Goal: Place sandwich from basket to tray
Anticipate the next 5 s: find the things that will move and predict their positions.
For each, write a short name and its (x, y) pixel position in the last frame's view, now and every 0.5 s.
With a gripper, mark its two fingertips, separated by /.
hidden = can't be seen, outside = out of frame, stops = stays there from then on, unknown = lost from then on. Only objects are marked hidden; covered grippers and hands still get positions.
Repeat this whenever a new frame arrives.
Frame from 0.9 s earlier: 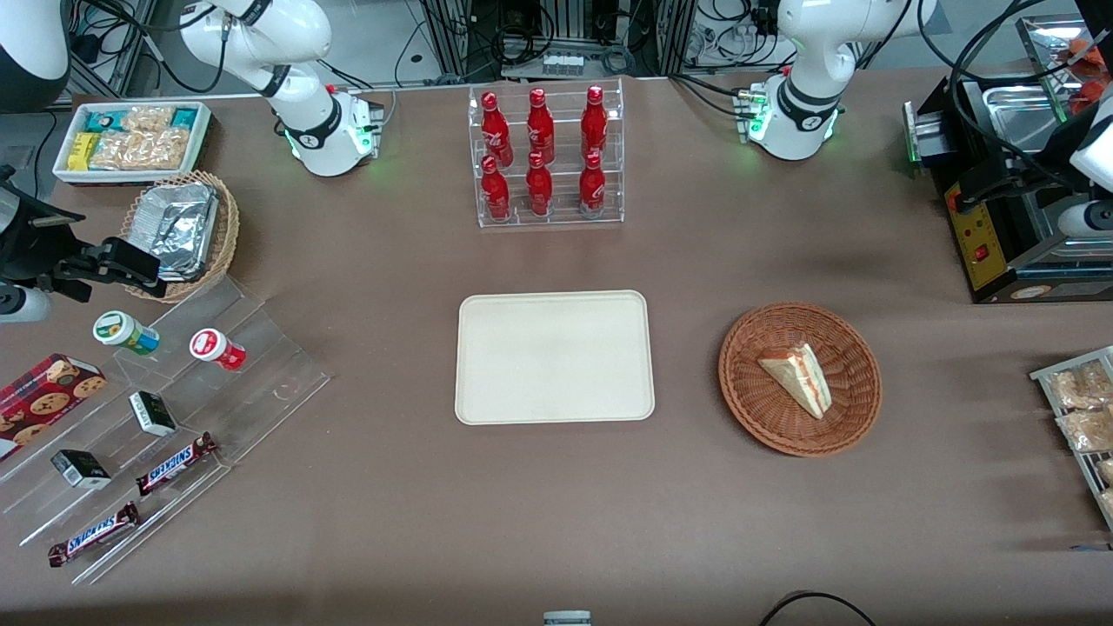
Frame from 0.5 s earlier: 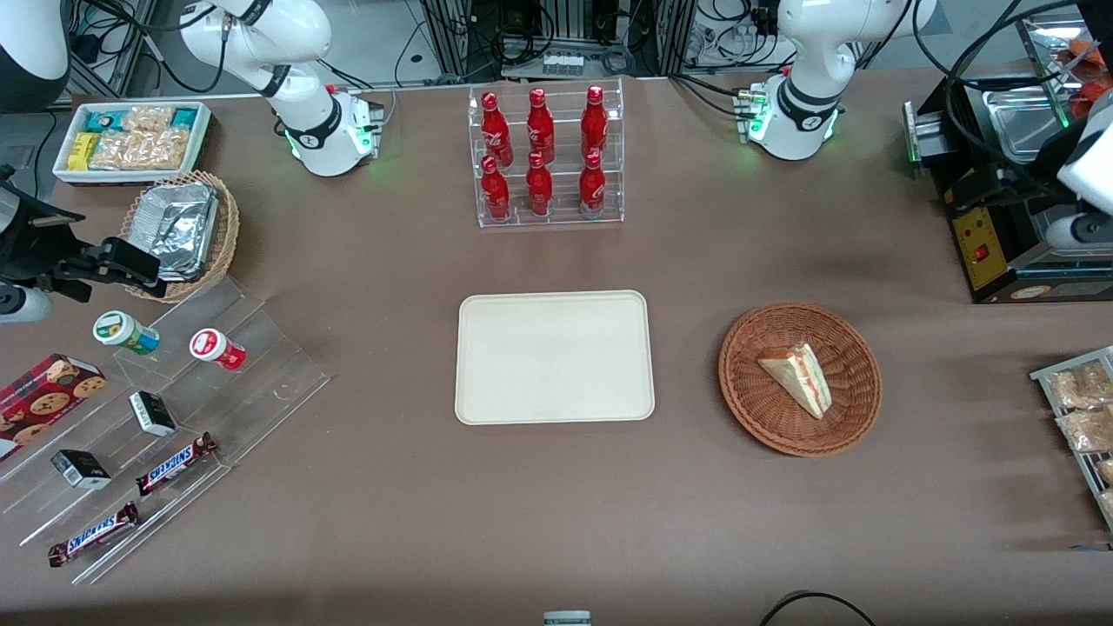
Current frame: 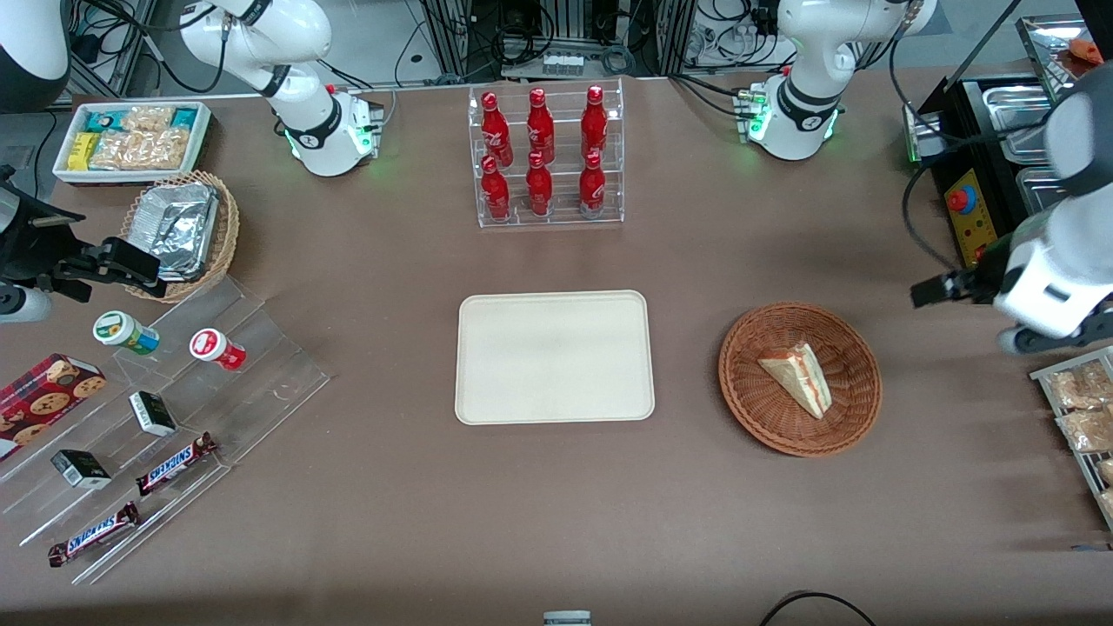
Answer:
wrapped triangular sandwich: (796, 377) (796, 377) (796, 377) (796, 377) (796, 378) (798, 379) (804, 365) (721, 360) (638, 355) (581, 353) (560, 351)
gripper: (917, 301)/(979, 286) (842, 360)/(884, 327) (802, 386)/(835, 351) (792, 386)/(823, 353) (781, 382)/(811, 352) (792, 372)/(800, 364) (814, 350)/(819, 344) (750, 331)/(757, 327) (635, 326)/(643, 323) (568, 333)/(575, 330) (554, 332)/(561, 330)

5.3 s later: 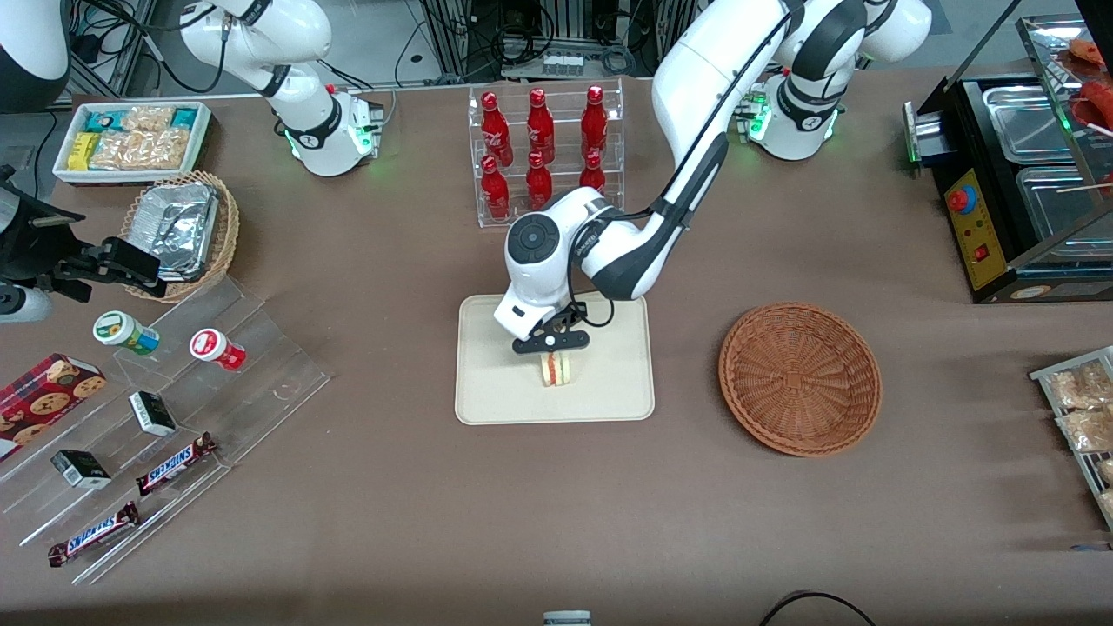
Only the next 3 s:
gripper: (550, 332)/(557, 331) (538, 335)/(568, 331) (557, 329)/(608, 314) (676, 316)/(731, 287) (798, 310)/(859, 284) (912, 287)/(979, 267) (962, 279)/(1034, 268)

